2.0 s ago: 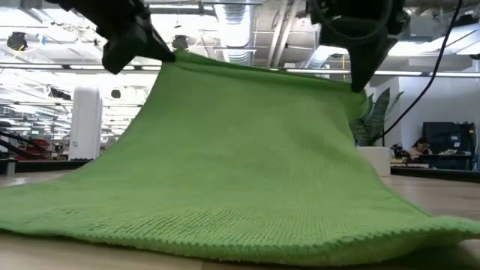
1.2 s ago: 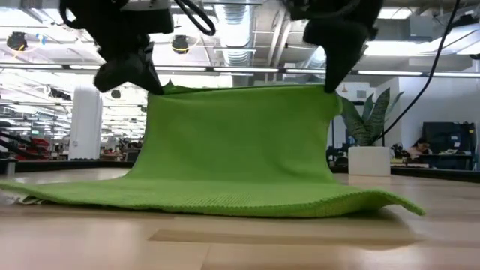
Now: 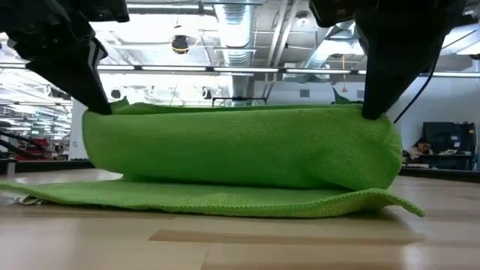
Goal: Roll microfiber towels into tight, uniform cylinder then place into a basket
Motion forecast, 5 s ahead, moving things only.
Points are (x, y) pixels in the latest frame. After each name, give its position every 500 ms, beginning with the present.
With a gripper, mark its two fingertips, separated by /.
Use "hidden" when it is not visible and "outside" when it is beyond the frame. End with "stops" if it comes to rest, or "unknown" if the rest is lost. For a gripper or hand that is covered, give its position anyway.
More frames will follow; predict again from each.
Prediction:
green microfiber towel: (236, 161) (235, 160) (239, 163) (251, 172) (251, 169) (251, 174) (251, 178) (250, 178) (244, 175) (231, 169) (221, 171)
robot's left gripper: (108, 115)/(108, 115) (87, 124)/(87, 124) (90, 123)/(87, 123) (101, 121)/(94, 122) (153, 125)/(150, 125) (174, 120)/(164, 118) (162, 179)/(151, 183) (151, 176)/(142, 178) (128, 175)/(128, 175) (78, 147)/(77, 147) (52, 141)/(51, 141)
robot's right gripper: (375, 121)/(375, 121) (361, 110)/(360, 111) (361, 111)/(361, 111) (348, 101)/(348, 102) (348, 102)/(347, 103) (365, 136)/(364, 137) (363, 131)/(363, 131) (363, 131)/(363, 132) (361, 131)/(360, 131) (374, 127)/(373, 128) (384, 139)/(383, 139)

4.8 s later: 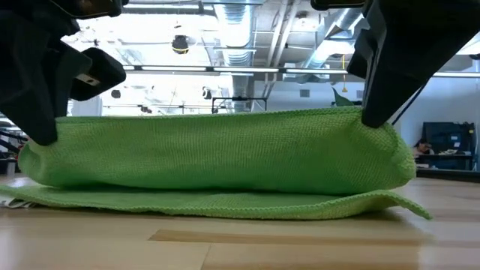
green microfiber towel: (223, 165) (217, 180) (217, 188) (222, 193) (226, 195) (228, 196) (230, 197) (209, 196) (198, 195) (203, 193) (205, 191)
robot's left gripper: (52, 141)/(51, 141) (52, 142)/(49, 142) (12, 148)/outside (72, 83)/(36, 68) (123, 161)/(115, 165) (150, 181)/(149, 182) (145, 185)/(145, 184) (127, 189)/(128, 183) (134, 177)/(133, 170) (212, 135)/(213, 131) (230, 144)/(233, 139)
robot's right gripper: (376, 128)/(375, 128) (396, 132)/(388, 136) (393, 125)/(372, 138) (347, 129)/(340, 139) (313, 128)/(313, 134) (297, 146)/(301, 149) (334, 180)/(336, 183) (328, 199)/(336, 199) (284, 184)/(291, 182) (315, 141)/(317, 141) (324, 94)/(325, 96)

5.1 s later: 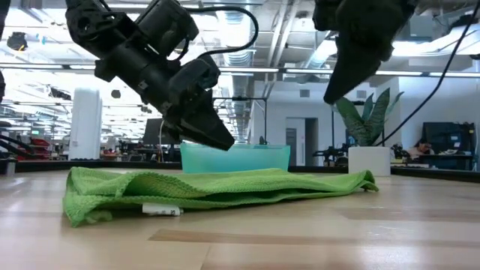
green microfiber towel: (205, 191) (205, 191) (209, 187) (173, 184) (172, 184) (172, 184) (177, 184) (198, 183) (203, 182) (203, 182) (209, 184)
robot's left gripper: (230, 147)/(233, 143) (236, 171)/(239, 168) (224, 186)/(230, 184) (193, 175)/(199, 174) (197, 131)/(201, 130) (182, 147)/(184, 147) (153, 166)/(156, 166) (153, 168)/(154, 167) (137, 158)/(135, 156) (129, 135)/(125, 133) (128, 137)/(126, 136)
robot's right gripper: (325, 101)/(326, 103) (319, 115)/(321, 116) (319, 115)/(322, 116) (320, 115)/(322, 116) (297, 109)/(301, 111) (269, 146)/(275, 148) (265, 180)/(270, 181) (278, 181)/(283, 179) (257, 126)/(262, 129) (213, 143)/(218, 147) (270, 196)/(271, 194)

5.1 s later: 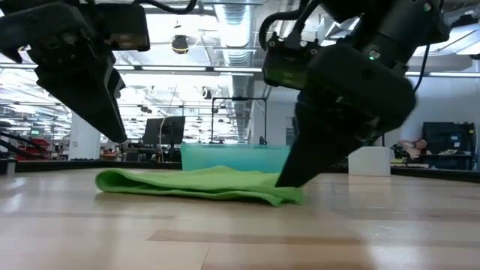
green microfiber towel: (210, 184) (251, 188) (291, 192) (307, 194) (307, 194) (308, 194) (309, 194) (311, 194) (307, 194) (291, 156) (270, 111)
robot's left gripper: (126, 140)/(123, 139) (137, 132)/(131, 132) (155, 119)/(148, 118) (186, 108)/(173, 102) (208, 148)/(177, 160) (196, 180)/(158, 207) (205, 192)/(182, 216) (202, 199)/(194, 207) (197, 205)/(196, 206) (161, 182)/(161, 182) (111, 44)/(110, 44)
robot's right gripper: (280, 200)/(280, 198) (376, 203)/(367, 199) (443, 199)/(422, 194) (414, 44)/(398, 52) (445, 76)/(409, 90) outside/(431, 142) (470, 187)/(408, 177) (467, 256)/(409, 224) (428, 239)/(410, 227) (431, 209)/(428, 208) outside

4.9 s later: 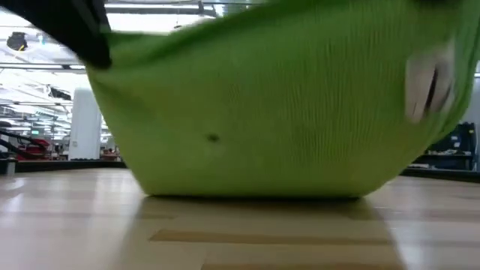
green microfiber towel: (271, 105) (267, 136) (270, 170) (272, 177) (273, 182) (275, 187) stops
robot's left gripper: (112, 67)/(111, 67) (159, 65)/(158, 66) (198, 128)/(198, 129) (205, 135)/(205, 137) (205, 133)/(205, 140) (201, 137)/(199, 146) (173, 133)/(161, 143) (138, 139)/(111, 156) (128, 104)/(109, 116) (143, 94)/(122, 95) (197, 118)/(187, 116)
robot's right gripper: (436, 17)/(433, 19) (376, 74)/(376, 75) (357, 144)/(357, 144) (349, 162)/(350, 161) (350, 164)/(351, 161) (343, 156)/(347, 151) (417, 136)/(410, 131) (398, 38)/(381, 45) (358, 65)/(345, 71) (358, 92)/(344, 99) (334, 79)/(332, 80)

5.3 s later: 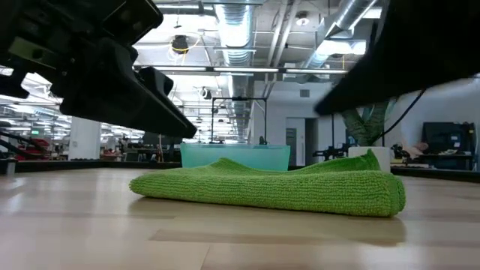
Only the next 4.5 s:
green microfiber towel: (275, 187) (277, 189) (277, 189) (276, 189) (280, 188) (278, 190) (269, 191) (261, 191) stops
robot's left gripper: (194, 131)/(184, 130) (186, 161)/(179, 162) (182, 166)/(173, 166) (200, 155)/(193, 159) (190, 210)/(184, 216) (175, 202)/(168, 209) (176, 201)/(170, 204) (178, 159)/(174, 159) (160, 84)/(141, 89) (124, 122)/(95, 131)
robot's right gripper: (316, 112)/(316, 111) (333, 191)/(333, 190) (343, 212)/(342, 212) (341, 214)/(341, 213) (355, 225)/(353, 224) (384, 247)/(375, 242) (395, 150)/(375, 155) outside outside/(412, 12) (432, 39)/(403, 53)

